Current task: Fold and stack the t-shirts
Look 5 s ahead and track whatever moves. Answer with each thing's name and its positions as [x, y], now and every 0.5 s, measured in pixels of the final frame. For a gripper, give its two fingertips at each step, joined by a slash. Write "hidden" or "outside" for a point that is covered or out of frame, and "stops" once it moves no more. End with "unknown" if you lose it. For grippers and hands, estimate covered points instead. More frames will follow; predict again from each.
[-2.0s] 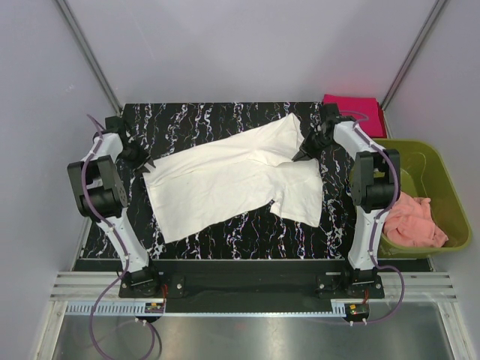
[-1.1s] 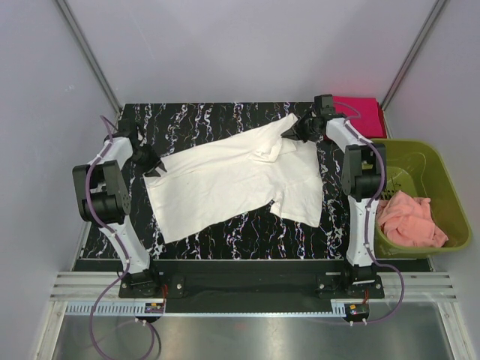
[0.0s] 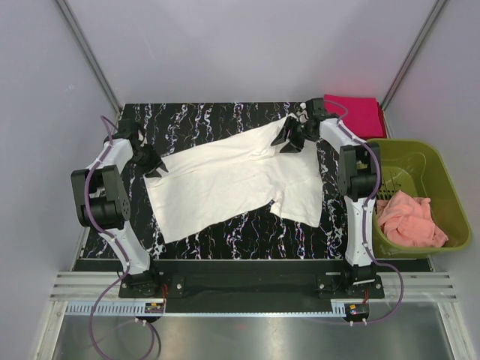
robot's left gripper: [161, 175]/[167, 171] [161, 175]/[167, 171] [161, 176]/[167, 171] [161, 181]/[168, 176] [162, 181]/[168, 176] [161, 180]/[168, 175] [161, 181]/[168, 176] [162, 182]/[169, 177] [165, 179]/[174, 173] [215, 157]/[228, 153] [239, 141]/[250, 141]
robot's right gripper: [272, 145]/[280, 152] [264, 150]/[270, 155] [255, 136]/[258, 140] [264, 131]/[272, 139] [264, 142]/[270, 147] [256, 152]/[257, 153] [252, 142]/[253, 144] [248, 134]/[253, 144] [250, 128]/[257, 140] [283, 120]/[290, 124] [290, 126]/[299, 131]

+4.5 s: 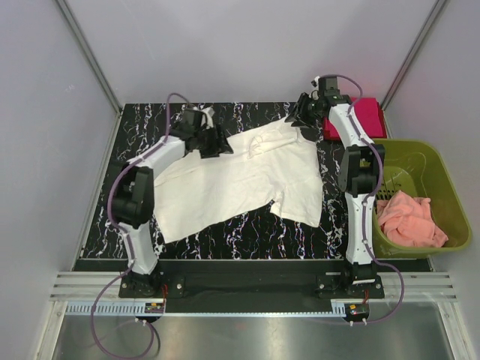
robot's left gripper: [219, 155]/[232, 151] [239, 141]/[249, 141] [246, 147]/[257, 150] [250, 143]/[262, 146] [253, 147]/[262, 151] [255, 146]/[255, 146] [252, 144]/[252, 144] [252, 148]/[252, 148] stops
robot's right gripper: [286, 122]/[292, 125] [290, 126]/[298, 130] [288, 133]/[296, 138] [288, 136]/[296, 140] [291, 137]/[298, 142] [290, 136]/[298, 141] [290, 128]/[295, 131] [274, 130]/[278, 133] [274, 127]/[278, 129] [275, 130]/[277, 131] [274, 129]/[274, 129]

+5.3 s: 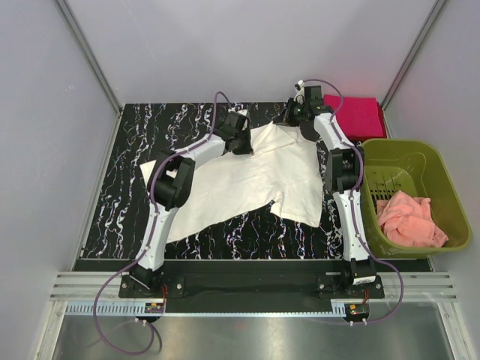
white t-shirt: [237, 178] [237, 178] [237, 178] [237, 178] [237, 178] [239, 178] [239, 178] [239, 178] [237, 177] [231, 174] [228, 173]
robot's left gripper: [252, 152]/[252, 152] [252, 147]/[252, 147] [244, 146]/[245, 146] [237, 145]/[245, 142] [251, 143]/[253, 142] [250, 152]/[252, 151] [246, 153]/[253, 150] [190, 154]/[204, 150] [160, 185]/[173, 180] [147, 172]/[160, 168] [133, 190]/[143, 185]
robot's right gripper: [274, 123]/[274, 123] [274, 117]/[274, 117] [273, 122]/[273, 122] [283, 121]/[288, 124] [285, 125]/[285, 125] [290, 143]/[290, 143] [302, 141]/[302, 141] [296, 135]/[311, 141] [285, 173]/[305, 177] [293, 177]/[314, 181] [293, 199]/[309, 204]

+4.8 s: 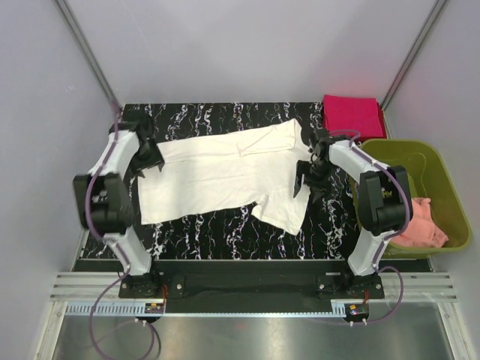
robot's left gripper: [144, 176]/[158, 170] [133, 228]/[144, 218] [141, 230]/[148, 221] [140, 228]/[147, 219] [144, 222]/[144, 222] [144, 222]/[144, 222] [144, 222]/[144, 222] [144, 221]/[144, 221] [144, 228]/[144, 228] [138, 207]/[138, 207] [138, 186]/[138, 186]
robot's right gripper: [295, 196]/[313, 201] [290, 204]/[305, 209] [289, 203]/[304, 209] [289, 203]/[304, 208] [297, 201]/[312, 209] [302, 202]/[313, 208] [303, 194]/[312, 199] [305, 197]/[306, 197] [314, 205]/[314, 205] [313, 184]/[313, 184] [309, 166]/[309, 166]

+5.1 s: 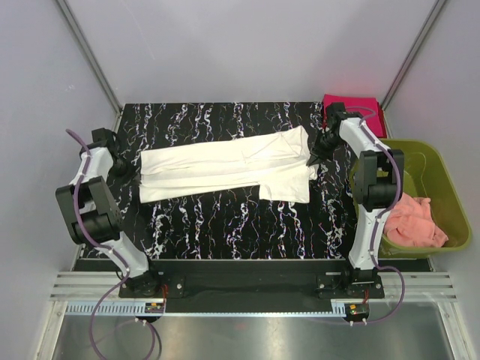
robot's left gripper: [139, 183]/[139, 183] [143, 184]/[143, 184] [143, 182]/[143, 182] [143, 184]/[143, 184] [143, 183]/[143, 183] [136, 188]/[145, 178] [149, 181]/[157, 174] [159, 189]/[165, 183] [158, 188]/[165, 182] [161, 187]/[165, 183] [164, 186]/[166, 184]
robot's right gripper: [309, 165]/[309, 165] [308, 165]/[308, 165] [307, 161]/[307, 161] [304, 158]/[304, 158] [303, 155]/[303, 155] [300, 153]/[306, 156] [303, 170]/[316, 178] [305, 185]/[314, 190] [307, 187]/[313, 191] [307, 189]/[310, 191] [293, 173]/[303, 176]

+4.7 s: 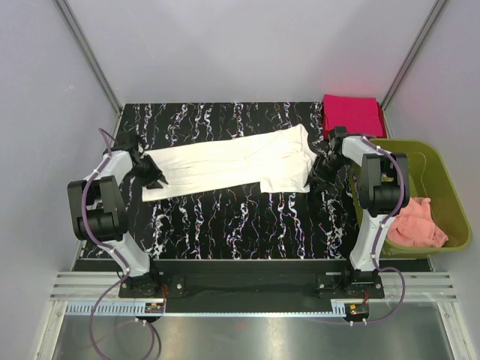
robot's left gripper: [163, 186]/[167, 183] [163, 187]/[165, 186] [163, 190]/[165, 189] [160, 191]/[161, 190] [159, 192]/[161, 190] [159, 192]/[160, 191] [159, 192]/[160, 191] [161, 179]/[164, 177] [203, 170]/[207, 167] [208, 173]/[213, 170] [208, 174]/[213, 172]
robot's right gripper: [305, 186]/[313, 191] [256, 170]/[256, 170] [248, 181]/[248, 181] [249, 179]/[249, 179] [251, 180]/[251, 180] [252, 172]/[252, 172] [251, 158]/[251, 158] [248, 161]/[251, 161] [304, 163]/[314, 168] [304, 181]/[309, 185] [300, 189]/[304, 193]

